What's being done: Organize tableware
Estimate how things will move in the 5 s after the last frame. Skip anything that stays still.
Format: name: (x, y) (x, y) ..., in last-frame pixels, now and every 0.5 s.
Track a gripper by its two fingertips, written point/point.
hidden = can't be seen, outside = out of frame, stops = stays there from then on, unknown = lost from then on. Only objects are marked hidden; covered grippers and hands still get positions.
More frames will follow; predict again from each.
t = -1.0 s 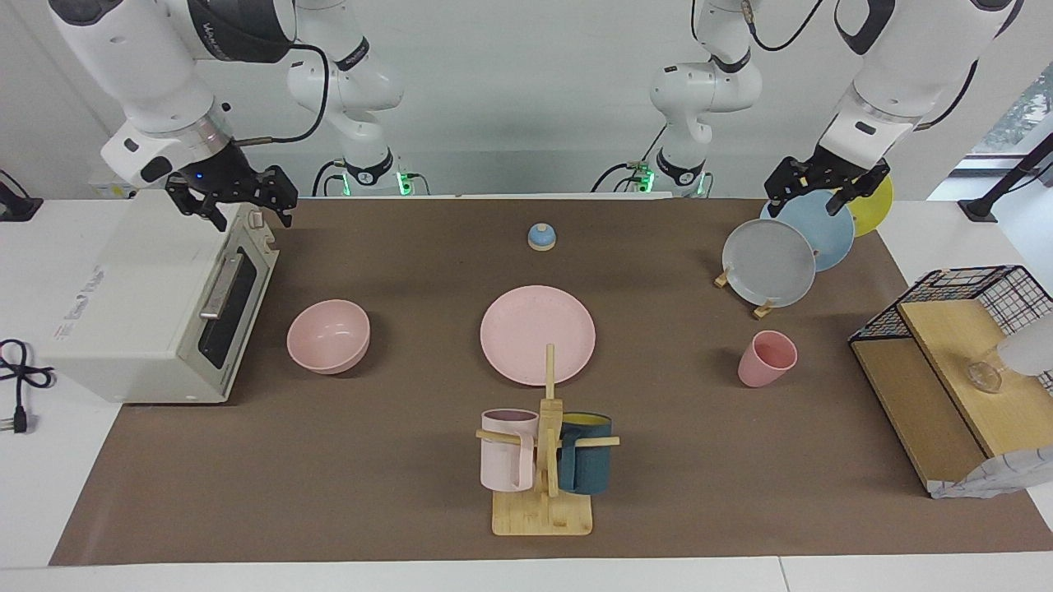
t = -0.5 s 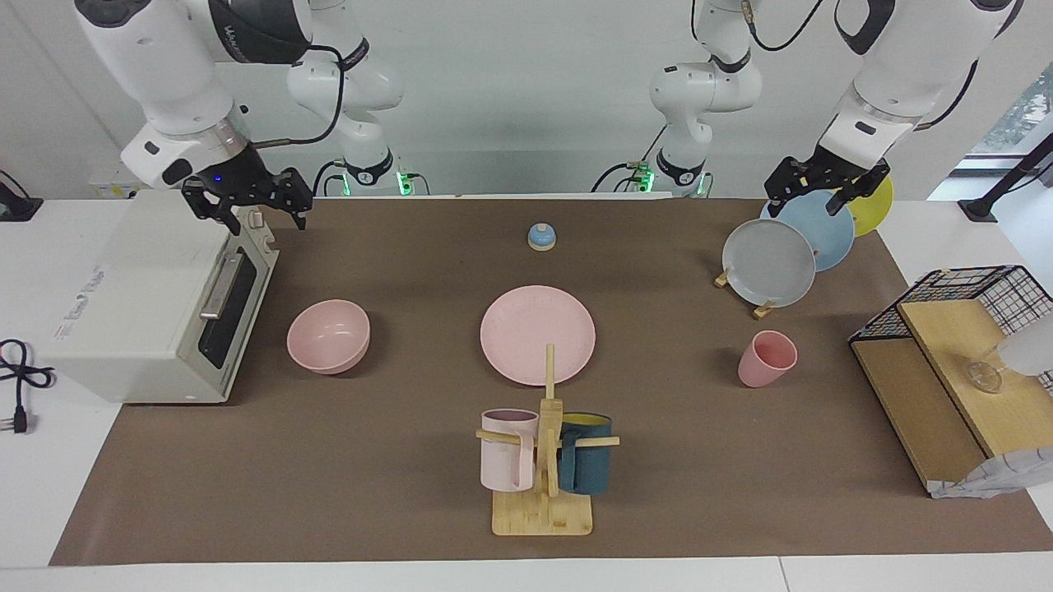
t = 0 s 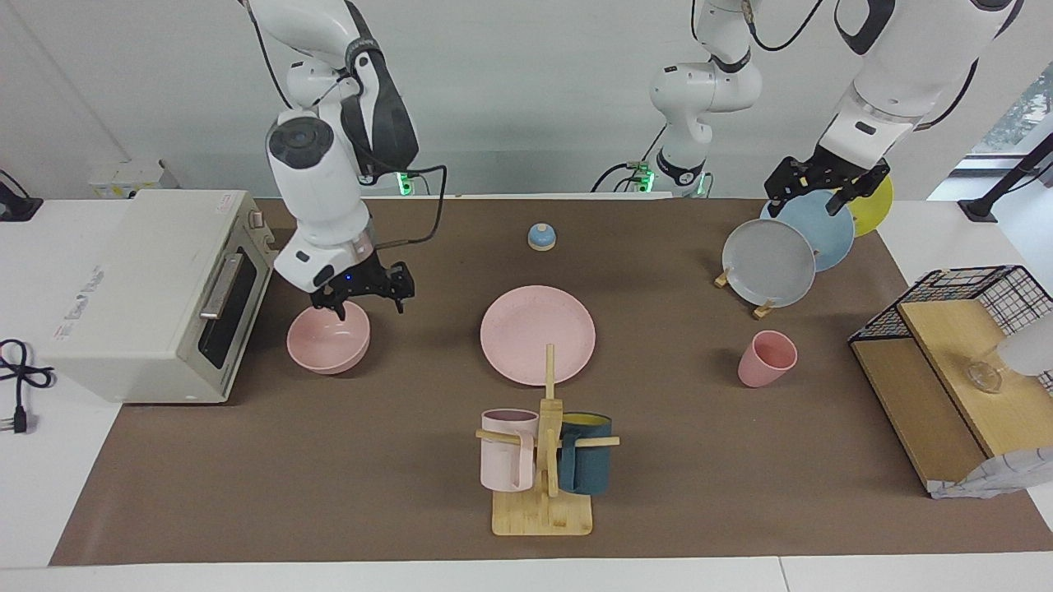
pink bowl: (329, 337) (329, 337) (329, 337) (329, 337) (329, 337) (330, 342) (361, 327) (520, 296) (533, 318) stops
robot's left gripper: (776, 213)/(830, 211) (776, 213)/(830, 211) (776, 213)/(830, 211) (776, 213)/(830, 211) (776, 213)/(830, 211) (777, 214)/(831, 211) (780, 216)/(834, 213) (790, 271)/(841, 267) (752, 349)/(799, 346) (734, 352)/(780, 350) (726, 356)/(765, 353)
robot's right gripper: (348, 324)/(400, 317) (353, 328)/(400, 321) (347, 338)/(381, 332) (356, 340)/(379, 335) (361, 339)/(375, 336) (369, 334)/(371, 333) (453, 300)/(456, 299) (563, 298)/(566, 298) (568, 323)/(570, 323) (573, 324)/(575, 324) (565, 325)/(579, 325)

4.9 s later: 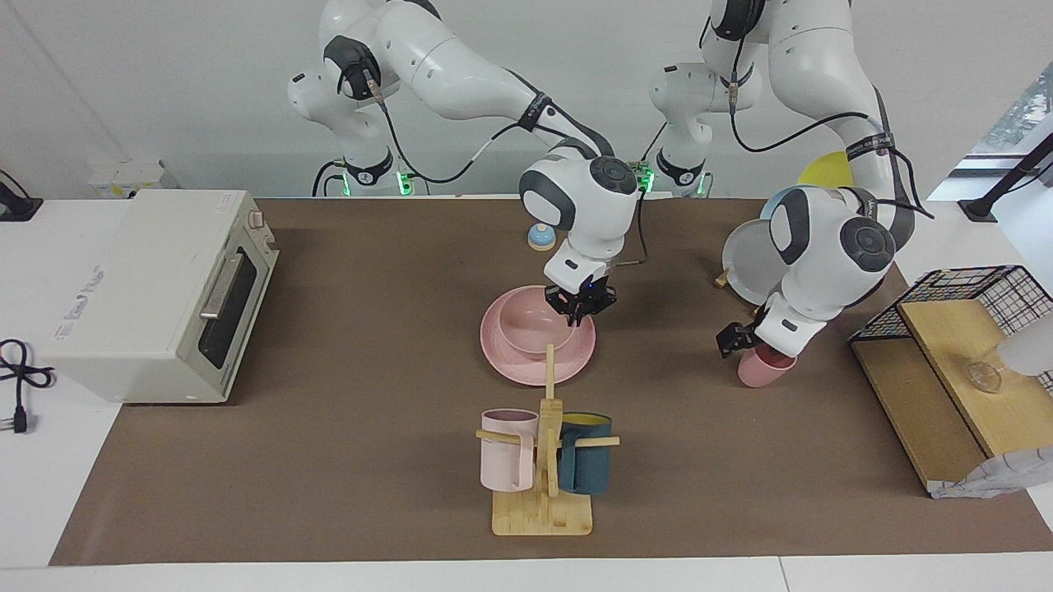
pink handleless cup: (767, 359) (766, 357) (772, 348) (656, 313) (587, 293) (541, 311) stops
robot's left gripper: (726, 356)/(769, 352) (740, 357)/(747, 357) (760, 345)/(762, 345) (634, 298)/(636, 297) (534, 304)/(536, 303) (522, 315)/(524, 314) (519, 320)/(521, 319) (513, 327)/(545, 314) (664, 277)/(710, 260) (777, 234)/(829, 227) (769, 228)/(821, 224)
robot's right gripper: (569, 325)/(576, 325) (512, 310)/(560, 311) (326, 260)/(387, 258) (262, 255)/(321, 253) (250, 253)/(309, 251) (249, 251)/(307, 249) (240, 246)/(298, 245) (230, 246)/(288, 246) (226, 242)/(285, 242) (222, 238)/(281, 238) (220, 233)/(279, 234)

